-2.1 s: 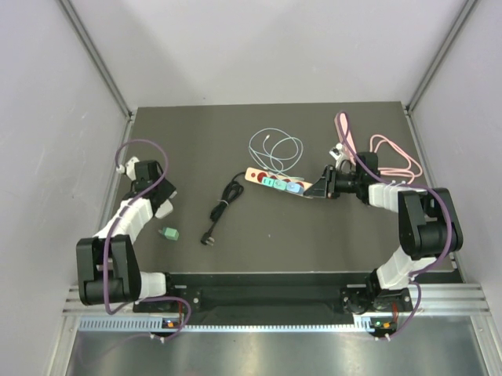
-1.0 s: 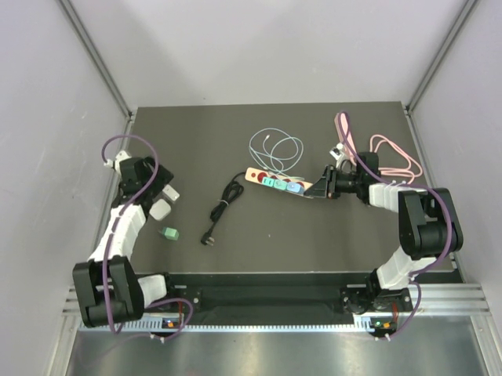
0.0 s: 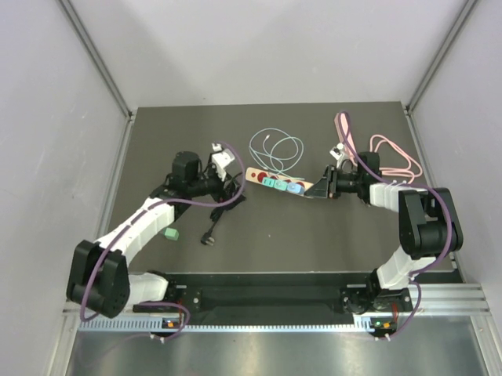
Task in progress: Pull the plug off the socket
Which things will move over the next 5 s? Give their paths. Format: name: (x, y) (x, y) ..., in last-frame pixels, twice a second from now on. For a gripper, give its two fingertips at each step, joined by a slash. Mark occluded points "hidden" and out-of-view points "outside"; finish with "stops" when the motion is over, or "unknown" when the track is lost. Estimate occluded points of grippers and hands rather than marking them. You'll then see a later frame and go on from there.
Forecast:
beige power strip with red sockets: (280, 182) (280, 183) (279, 185) (279, 185) (278, 186) (277, 186) (277, 187) (276, 187) (275, 188) (274, 180) (282, 172)
mint charger with cable: (280, 185) (279, 186) (278, 188) (278, 188) hidden hidden hidden hidden hidden (279, 164) (285, 160)
blue charger with cable: (293, 188) (293, 189) (292, 190) (292, 190) (293, 189) (292, 189) (292, 189) (292, 188) (291, 185) (289, 169) (291, 150)
robot's left gripper: (232, 179)/(246, 197) (255, 172)/(260, 198) (263, 175)/(265, 193) (265, 182)/(265, 193) (272, 183)/(272, 192) (270, 182)/(270, 194) (268, 183)/(268, 191) (268, 185)/(268, 193) (267, 186)/(268, 194) (266, 183)/(269, 190) (276, 172)/(282, 175)

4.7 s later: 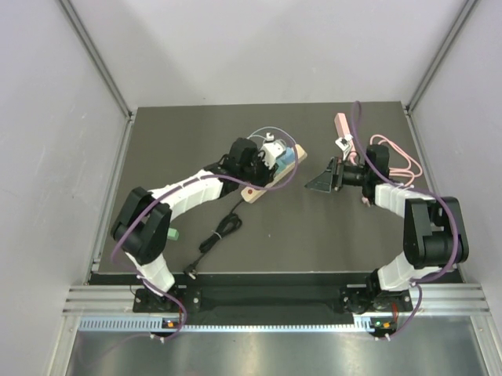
beige power strip with red sockets: (274, 174) (290, 170) (306, 165) (310, 167) (309, 169) (310, 167) (310, 167) (312, 166) (306, 166) (309, 164) (312, 162)
mint charger with cable: (279, 164) (291, 157) (302, 150) (304, 153) (301, 157) (301, 155) (300, 157) (303, 154) (298, 156) (299, 155) (302, 153)
blue charger with cable: (287, 155) (295, 146) (303, 137) (304, 140) (297, 144) (296, 142) (294, 144) (299, 142) (291, 143) (293, 142) (297, 141)
robot's left gripper: (268, 174)/(273, 180) (283, 169)/(289, 170) (300, 164)/(306, 163) (304, 168)/(311, 166) (302, 171)/(309, 169) (304, 171)/(311, 168) (303, 172)/(309, 169) (307, 172)/(314, 169) (299, 173)/(306, 170) (303, 172)/(310, 169) (304, 171)/(311, 170)

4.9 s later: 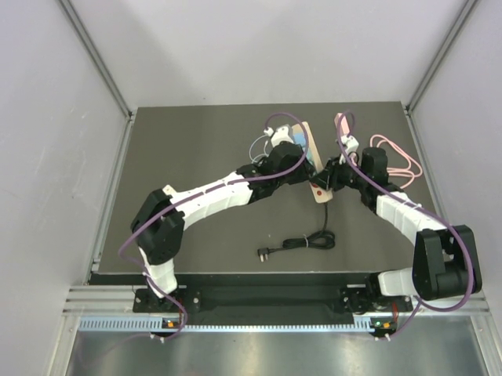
beige power strip with red sockets: (313, 162) (304, 164) (306, 162) (310, 160) (305, 161) (326, 164) (330, 166) (326, 167) (329, 167) (328, 167) (324, 170)
teal plug adapter: (307, 166) (300, 171) (302, 169) (306, 165) (301, 168) (286, 168) (239, 179) (196, 199) (181, 217) (177, 221) (177, 221)
mint charger with cable: (303, 153) (294, 157) (297, 155) (301, 151) (296, 154) (315, 154) (317, 156) (313, 157) (316, 157) (316, 157) (312, 160)
blue charger with cable: (299, 140) (287, 144) (290, 142) (296, 139) (291, 141) (310, 142) (311, 144) (307, 146) (310, 145) (309, 145) (304, 149)
robot's left gripper: (305, 171)/(312, 169) (296, 174)/(302, 172) (298, 174)/(305, 171) (303, 171)/(311, 169) (297, 172)/(303, 170) (281, 168)/(287, 166) (239, 174)/(245, 172) (191, 209)/(195, 203) (177, 222)/(183, 212) (167, 219)/(182, 198) (202, 192)/(215, 180)
robot's right gripper: (312, 178)/(317, 176) (306, 180)/(310, 178) (308, 179)/(312, 177) (312, 176)/(317, 174) (308, 177)/(313, 175) (331, 176)/(337, 176) (329, 178)/(334, 177) (326, 180)/(331, 178) (328, 179)/(333, 178) (328, 179)/(333, 178) (325, 182)/(329, 181)

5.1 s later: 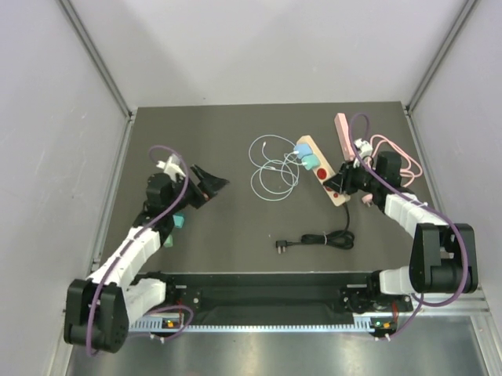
robot's left gripper: (218, 192)/(229, 181) (275, 187)/(288, 180) (293, 176)/(307, 165) (297, 170)/(308, 160) (298, 168)/(308, 159) (303, 162)/(308, 158) (306, 164)/(311, 160) (312, 167)/(317, 165) (318, 163)/(325, 161) (315, 164)/(321, 163) (311, 168)/(316, 167)
robot's right gripper: (325, 182)/(329, 181) (320, 184)/(324, 183) (320, 184)/(324, 182) (319, 183)/(324, 182) (319, 183)/(323, 182) (319, 182)/(323, 180) (312, 185)/(321, 181) (314, 183)/(317, 182) (322, 178)/(327, 177) (319, 179)/(324, 178) (317, 181)/(322, 180)

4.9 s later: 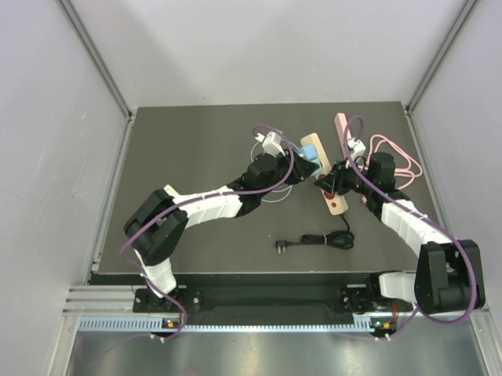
beige power strip with red sockets: (325, 174) (345, 170) (344, 170) (344, 169) (346, 169) (347, 169) (346, 170) (345, 171) stops
mint charger with cable: (314, 167) (311, 175) (294, 179) (250, 159) (191, 84) (137, 55) (113, 56) hidden hidden hidden hidden
blue charger with cable: (308, 153) (332, 144) (329, 145) (329, 144) (332, 144) (334, 145) (333, 146) (331, 147) stops
robot's left gripper: (311, 167)/(317, 166) (308, 176)/(315, 174) (290, 179)/(296, 178) (247, 156)/(252, 155) (202, 78)/(207, 78) (93, 45)/(103, 43) (110, 48)/(120, 45) (137, 98)/(147, 95) (143, 159)/(150, 154) (160, 187)/(165, 181) (163, 193)/(170, 184)
robot's right gripper: (317, 181)/(322, 179) (336, 175)/(342, 175) (335, 175)/(341, 175) (334, 174)/(340, 174) (337, 174)/(343, 173) (339, 175)/(345, 175) (339, 176)/(345, 176) (337, 176)/(343, 176) stops

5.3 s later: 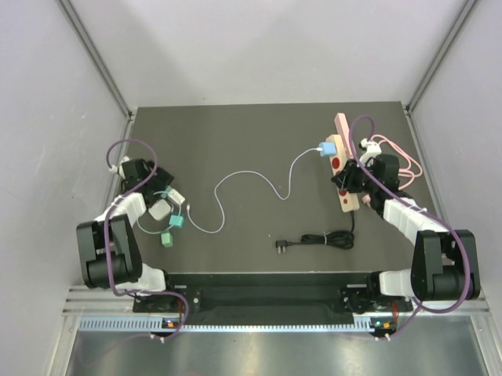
beige power strip with red sockets: (342, 173) (339, 174) (337, 174) (336, 175) (335, 174) (335, 173) (335, 172) (336, 170) (335, 169) (332, 170) (330, 169)
blue charger with cable: (327, 149) (323, 150) (320, 151) (318, 152) (318, 152) (317, 151) hidden (321, 148) (321, 147) (317, 148) (315, 147)
robot's left gripper: (158, 194)/(171, 177) (149, 173)/(165, 156) (176, 148)/(190, 139) (251, 161)/(266, 160) (302, 173)/(321, 170) (304, 157)/(324, 150) (312, 150)/(322, 146) (318, 148)/(325, 145) (318, 147)/(326, 144) (311, 152)/(317, 150) (316, 147)/(324, 146)
robot's right gripper: (334, 178)/(340, 178) (332, 179)/(337, 179) (328, 180)/(333, 180) (327, 181)/(332, 180) (326, 180)/(331, 179) (326, 179)/(331, 178) (326, 178)/(331, 177) (328, 178)/(333, 177) (328, 176)/(334, 174) (324, 178)/(330, 176) (326, 172)/(331, 170)

